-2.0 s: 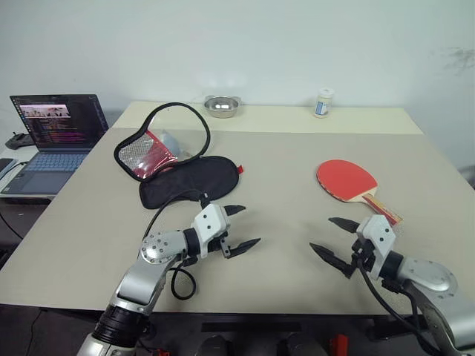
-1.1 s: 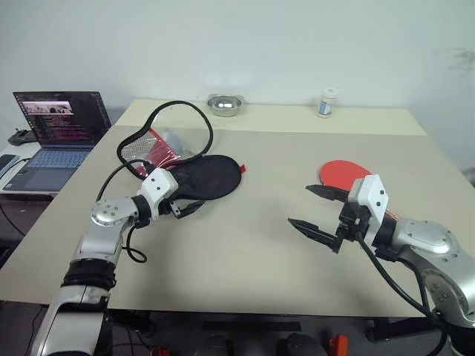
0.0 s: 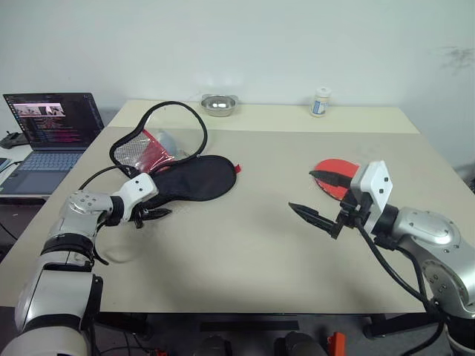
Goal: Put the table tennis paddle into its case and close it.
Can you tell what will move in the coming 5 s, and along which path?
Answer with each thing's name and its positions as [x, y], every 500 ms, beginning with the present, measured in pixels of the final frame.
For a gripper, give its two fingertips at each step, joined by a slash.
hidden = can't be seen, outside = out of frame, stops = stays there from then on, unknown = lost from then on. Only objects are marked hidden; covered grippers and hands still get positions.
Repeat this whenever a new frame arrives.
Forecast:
red and black paddle case: [177, 159] [204, 168] [229, 176] [237, 180] [237, 180] [234, 180] [234, 182] [241, 185] [253, 191] stops
blue plush zipper charm: [167, 146] [187, 148] [205, 151] [206, 154] [206, 154] [204, 154] [201, 155] [202, 159] [214, 159] stops
left gripper: [165, 192]/[172, 211] [213, 202]/[218, 213] [258, 210]/[261, 214] [266, 202]/[277, 220] [218, 183]/[225, 205] [216, 181]/[223, 203] [223, 180]/[231, 202] [235, 184]/[242, 206] [245, 185]/[251, 208] [246, 186]/[252, 210] [263, 170]/[269, 196]
right gripper: [309, 173]/[289, 203] [322, 184]/[303, 214] [335, 196]/[317, 226] [337, 197]/[318, 227] [304, 198]/[281, 216] [269, 199]/[260, 212] [264, 204]/[260, 212] [288, 202]/[286, 208] [301, 208]/[298, 213] [336, 175]/[314, 193] [385, 195]/[361, 205]

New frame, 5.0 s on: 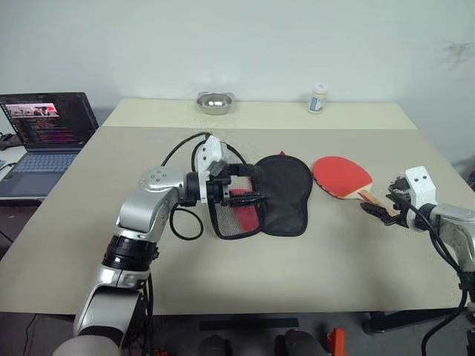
red and black paddle case: [253, 192] [253, 192] [250, 192] [247, 192] [250, 189] [249, 190] [249, 190] [249, 190] [249, 190] [249, 190] [277, 186]
red table tennis paddle: [350, 185] [350, 185] [344, 182] [348, 154] [287, 166] [282, 175] [280, 181] [280, 184] [280, 184] [280, 184] [285, 185]
left gripper: [263, 170]/[269, 196] [269, 169]/[273, 197] [265, 171]/[270, 198] [260, 172]/[265, 198] [235, 167]/[243, 191] [230, 166]/[238, 190] [230, 166]/[238, 190] [231, 166]/[239, 191] [199, 168]/[209, 191] [174, 194]/[181, 204] [254, 166]/[257, 172]
right gripper: [385, 195]/[361, 205] [370, 190]/[353, 202] [358, 194]/[351, 200] [357, 174]/[350, 178] [294, 188]/[289, 192] [288, 193]/[282, 197] [285, 195]/[275, 199] [283, 188]/[261, 191] [315, 170]/[294, 194] [338, 165]/[323, 199] [352, 171]/[337, 204]

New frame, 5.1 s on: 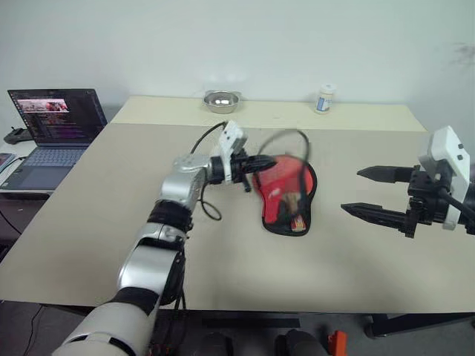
red and black paddle case: [285, 185] [282, 191] [282, 191] [280, 191] [267, 196] [240, 214] [243, 229] [252, 238] [261, 247] stops
red table tennis paddle: [286, 185] [282, 184] [282, 184] [280, 184] [267, 189] [240, 207] [242, 221] [251, 229] [261, 236] stops
blue plush zipper charm: [219, 159] [217, 159] [217, 159] [215, 160] [209, 162] [207, 164] [209, 174] [211, 180] [212, 187] stops
left gripper: [275, 159]/[277, 163] [264, 171]/[265, 174] [232, 184]/[232, 187] [230, 184]/[230, 188] [227, 191]/[228, 195] [215, 214]/[216, 219] [217, 223]/[217, 227] [218, 225]/[218, 229] [220, 227]/[220, 232] [221, 226]/[221, 231] [216, 208]/[220, 218]
right gripper: [356, 173]/[341, 205] [345, 176]/[325, 199] [325, 182]/[303, 194] [310, 191]/[293, 200] [285, 201]/[280, 205] [256, 219]/[252, 223] [256, 237]/[252, 241] [267, 246]/[263, 250] [278, 255]/[275, 258] [298, 239]/[284, 255] [272, 203]/[256, 227]

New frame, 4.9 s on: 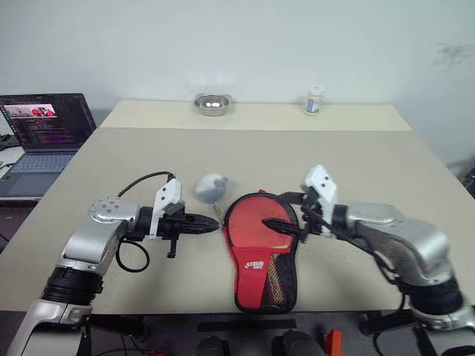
blue plush zipper charm: [212, 188] [212, 188] [213, 188] [213, 189] [224, 180] [258, 167] [310, 170] [318, 174] [312, 176] stops
left gripper: [219, 222]/[220, 227] [206, 170]/[221, 194] [207, 172]/[220, 190] [210, 182]/[219, 195] [222, 177]/[228, 186] [259, 161]/[264, 169] [314, 162]/[318, 171] [319, 157]/[324, 170] [306, 146]/[315, 166] [265, 129]/[281, 146] [275, 192]/[282, 217]
right gripper: [278, 196]/[261, 221] [258, 221]/[242, 244] [258, 219]/[241, 241] [259, 216]/[241, 237] [260, 215]/[242, 236] [260, 218]/[243, 238] [264, 220]/[247, 241] [264, 221]/[247, 242] [261, 222]/[245, 243] [267, 222]/[250, 244] [304, 211]/[286, 237]

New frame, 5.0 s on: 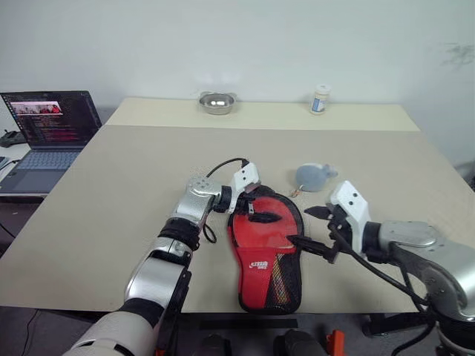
red and black paddle case: [266, 250] [266, 250] [266, 250] [266, 250] [274, 251] [283, 256] [291, 267] [290, 267] [288, 266] [286, 263] [283, 258]
red table tennis paddle: [267, 240] [267, 240] [267, 240] [267, 240] [275, 240] [284, 245] [292, 256] [292, 256] [290, 256] [287, 252] [284, 247]
blue plush zipper charm: [312, 177] [312, 177] [312, 177] [313, 179] [329, 191] [349, 249] [354, 283] [351, 281] [366, 272] [368, 266] [363, 261]
left gripper: [275, 192]/[282, 217] [276, 208]/[281, 236] [279, 207]/[284, 235] [279, 206]/[284, 234] [284, 208]/[291, 235] [291, 211]/[298, 238] [293, 211]/[300, 239] [290, 211]/[298, 237] [288, 212]/[296, 238] [268, 198]/[275, 225] [260, 197]/[267, 224]
right gripper: [304, 211]/[286, 237] [341, 168]/[316, 185] [315, 152]/[294, 162] [310, 168]/[299, 178] [324, 181]/[317, 188] [346, 244]/[340, 251] [354, 279]/[347, 288] [352, 273]/[341, 288] [351, 218]/[337, 239] [322, 204]/[304, 217] [307, 200]/[293, 209]

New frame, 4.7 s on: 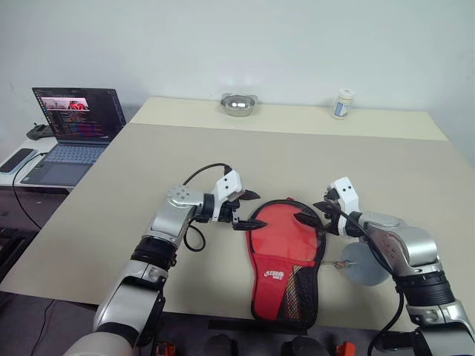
red and black paddle case: [286, 262] [281, 256] [277, 252] [279, 252] [282, 252] [281, 251] [281, 251] [282, 252] [290, 257] stops
red table tennis paddle: [286, 251] [282, 245] [278, 241] [278, 241] [282, 241] [280, 241] [280, 241] [282, 242] [289, 246] stops
blue plush zipper charm: [367, 264] [360, 259] [355, 255] [358, 255] [363, 257] [359, 254] [356, 250] [358, 256] [358, 332] [332, 338] [306, 343]
left gripper: [260, 197]/[268, 224] [259, 197]/[267, 224] [259, 197]/[267, 225] [267, 200]/[274, 227] [282, 206]/[288, 234] [290, 209]/[296, 237] [290, 208]/[296, 237] [292, 209]/[298, 237] [299, 213]/[306, 240] stops
right gripper: [312, 204]/[293, 215] [304, 198]/[293, 205] [296, 194]/[289, 199] [307, 188]/[295, 197] [342, 201]/[323, 220] [357, 237]/[342, 260] [356, 243]/[347, 260] [362, 254]/[358, 262] [361, 334]/[355, 343] [360, 292]/[354, 313] [359, 250]/[352, 284]

